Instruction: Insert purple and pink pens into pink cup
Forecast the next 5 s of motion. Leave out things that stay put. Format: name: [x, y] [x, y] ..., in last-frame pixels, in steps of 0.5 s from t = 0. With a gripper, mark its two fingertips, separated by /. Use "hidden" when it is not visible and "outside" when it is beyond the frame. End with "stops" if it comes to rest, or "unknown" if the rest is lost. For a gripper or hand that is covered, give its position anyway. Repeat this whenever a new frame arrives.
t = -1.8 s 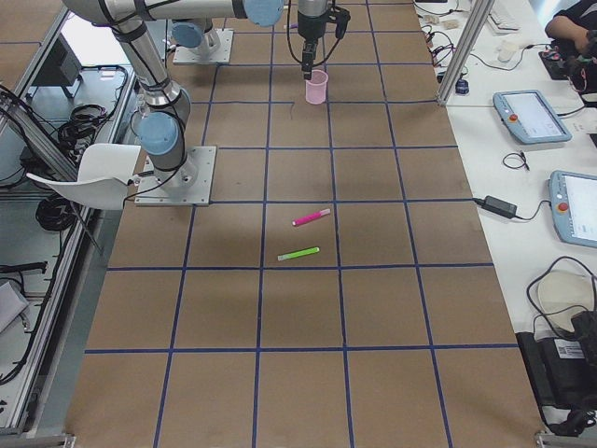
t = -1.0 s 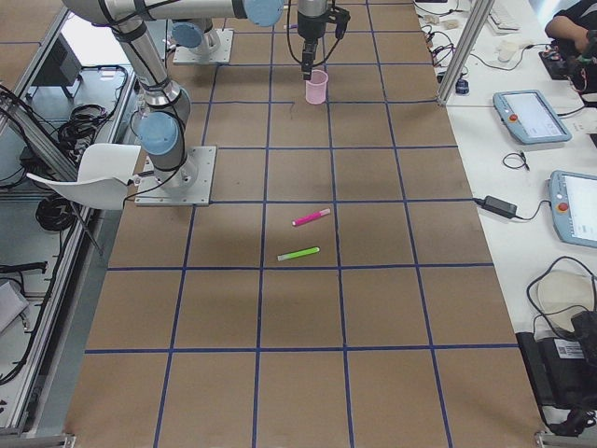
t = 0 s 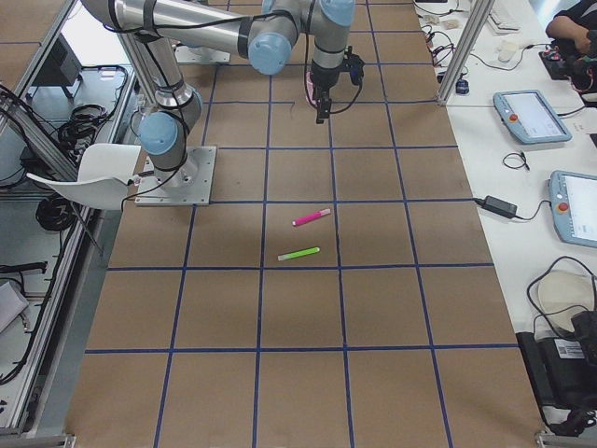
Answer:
pink pen: [312, 217] [312, 217] [312, 217] [312, 217] [312, 217] [312, 217] [312, 217] [313, 212] [316, 197] [319, 183] [320, 133]
robot's left gripper: outside outside [306, 2]/[311, 11] [303, 11]/[307, 20] [301, 17]/[305, 26] [301, 20]/[304, 28] [300, 23]/[304, 30] [302, 26]/[302, 28] [306, 19]/[307, 21] stops
robot's right gripper: [316, 100]/[319, 122] [315, 160]/[330, 183] [311, 200]/[332, 216] [301, 207]/[321, 223] [295, 209]/[313, 227] [294, 211]/[309, 227] [294, 213]/[306, 226] [295, 217]/[302, 224] [297, 221]/[300, 224] [307, 191]/[312, 194] [318, 136]/[322, 138]

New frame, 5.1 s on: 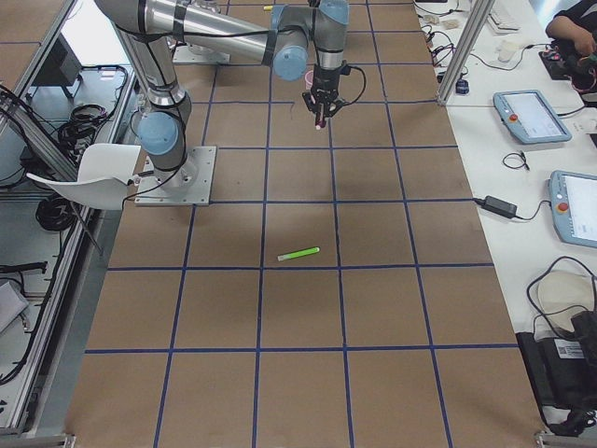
pink pen: [320, 121] [316, 103] [312, 84] [311, 77] [312, 81] [313, 84] stops
robot's left gripper: [310, 17]/[311, 18] [310, 18]/[312, 20] [310, 19]/[312, 21] [310, 19]/[312, 21] [311, 19]/[312, 20] [311, 19]/[312, 20] [311, 20]/[312, 21] [317, 18]/[318, 20] [331, 24]/[332, 26] [336, 33]/[337, 36] [334, 44]/[334, 46]
robot's right gripper: [318, 126]/[323, 128] [310, 95]/[314, 95] [307, 78]/[311, 78] [307, 78]/[311, 78] [304, 81]/[308, 80] [303, 81]/[308, 80] [301, 74]/[319, 73] [315, 74]/[338, 80] [324, 79]/[341, 94] [312, 80]/[321, 98] [313, 75]/[317, 94]

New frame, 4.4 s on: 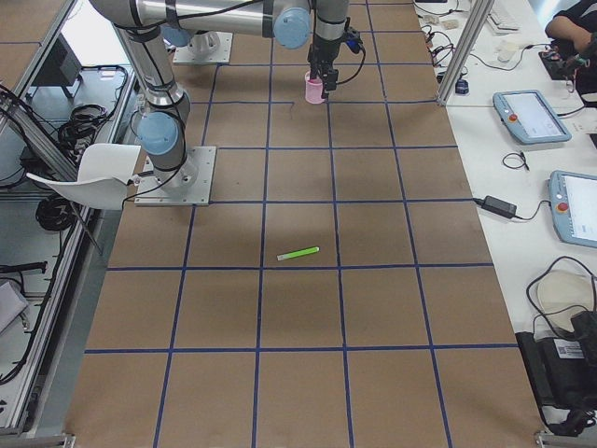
purple pen: hidden hidden hidden [326, 58] [325, 63] [323, 72] [320, 81] stops
robot's left gripper: [336, 31]/[337, 33] [334, 42]/[335, 44] [332, 50]/[332, 53] [328, 56]/[329, 59] [327, 63]/[327, 65] [326, 66]/[326, 68] [325, 65]/[326, 70] [332, 51]/[334, 61] [340, 18]/[345, 29] outside/[333, 1] outside
robot's right gripper: [314, 80]/[324, 97] [312, 77]/[317, 95] [315, 68]/[317, 87] [314, 67]/[316, 86] [314, 68]/[316, 86] [314, 68]/[315, 86] [314, 66]/[315, 84] stops

